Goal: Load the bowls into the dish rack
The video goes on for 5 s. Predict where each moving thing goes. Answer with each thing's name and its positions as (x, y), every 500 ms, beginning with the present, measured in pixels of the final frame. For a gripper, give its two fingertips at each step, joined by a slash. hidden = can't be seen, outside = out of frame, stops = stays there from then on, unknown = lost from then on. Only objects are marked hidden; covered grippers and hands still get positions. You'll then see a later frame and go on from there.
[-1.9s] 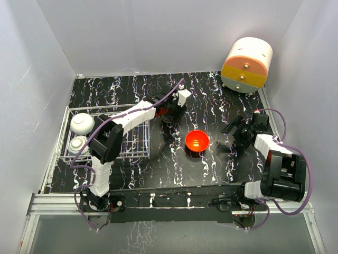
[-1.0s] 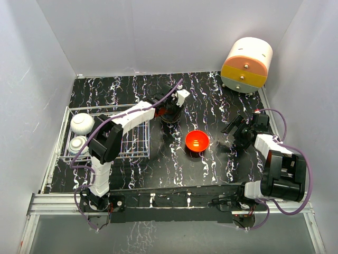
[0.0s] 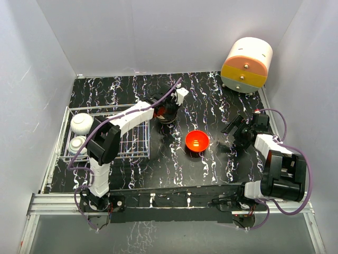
dark brown patterned bowl: (166, 114) (154, 98) (143, 92) (135, 109) (132, 119) (130, 124) (129, 129) (126, 131) (123, 130) (121, 133) (115, 133)
robot's left gripper: (172, 116)/(173, 117) (174, 99)/(175, 99) (138, 96)/(139, 96) (126, 112)/(126, 112) (128, 115)/(128, 115) (128, 121)/(128, 121) (125, 127)/(125, 126) (120, 135)/(121, 131) (116, 136)/(117, 131) (109, 134)/(111, 129) (100, 126)/(104, 120)

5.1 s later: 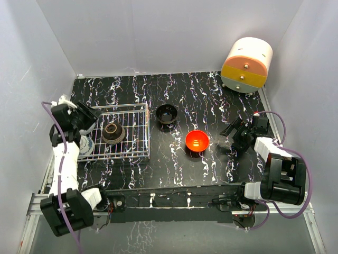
dark brown patterned bowl: (114, 133) (114, 133) (114, 134) (114, 141) (113, 144) (112, 144) (112, 145) (107, 146) (104, 146) (104, 146) hidden
robot's left gripper: (96, 117)/(101, 112) (111, 120)/(119, 116) (107, 124)/(117, 120) (102, 133)/(113, 130) (97, 131)/(109, 127) (120, 127)/(132, 126) (119, 134)/(131, 132) (112, 138)/(126, 135) (112, 121)/(128, 118) (154, 110)/(168, 116) (169, 118)/(180, 127)

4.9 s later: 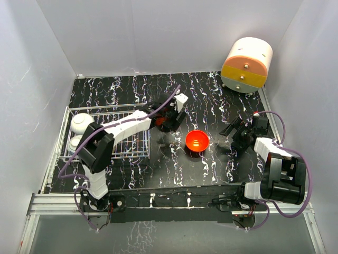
tan bowl with black interior: (166, 114) (167, 116) (167, 118) (157, 113) (132, 101) (132, 112) (132, 118) (130, 119) (127, 119) (124, 119) (120, 121)
robot's left gripper: (167, 118)/(178, 126) (171, 121)/(178, 127) (173, 121)/(174, 122) (183, 108)/(185, 109) (133, 99)/(134, 98) (129, 108)/(129, 107) (131, 112)/(131, 111) (127, 112)/(126, 111) (121, 114)/(121, 112) (114, 117)/(115, 114) (109, 123)/(110, 120)

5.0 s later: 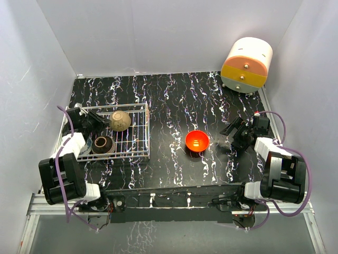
tan bowl with black interior: (120, 121) (120, 121) (120, 121) (119, 121) (113, 124) (105, 126) stops
robot's left gripper: (108, 123)/(110, 120) (103, 111)/(111, 105) (119, 117)/(132, 114) (118, 117)/(132, 113) (105, 121)/(120, 114) (96, 121)/(112, 112) (112, 110)/(132, 105) (179, 134)/(191, 150) (200, 144)/(207, 161) (199, 148)/(204, 162) (200, 150)/(201, 153)

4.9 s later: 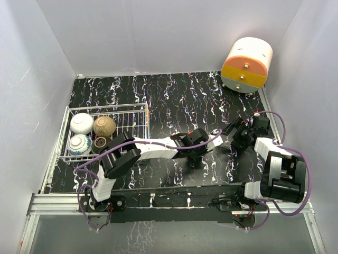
red-orange bowl: (196, 141) (185, 131) (148, 95) (130, 117) (131, 123) (134, 129) (131, 133) (129, 131) (133, 119) (136, 117) (136, 120)
robot's left gripper: (200, 151)/(201, 154) (200, 145)/(201, 147) (153, 96)/(154, 97) (129, 114)/(130, 113) (133, 116)/(133, 115) (135, 123)/(136, 122) (132, 127)/(133, 125) (131, 126)/(132, 125) (133, 108)/(134, 107) (137, 109)/(137, 108) (136, 112)/(136, 111)

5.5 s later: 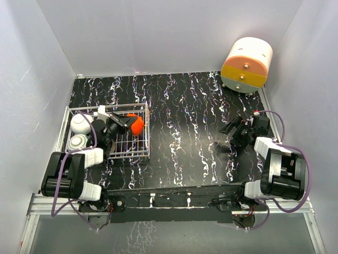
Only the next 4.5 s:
red-orange bowl: (135, 124) (132, 128) (130, 129) (125, 130) (122, 132) stops
robot's left gripper: (136, 118)/(136, 117) (129, 123)/(130, 120) (124, 124)/(126, 121) (114, 127)/(119, 122) (112, 128)/(120, 119) (104, 129)/(115, 118) (103, 128)/(115, 118) (110, 129)/(123, 121) (109, 121)/(126, 115) (114, 126)/(131, 123)

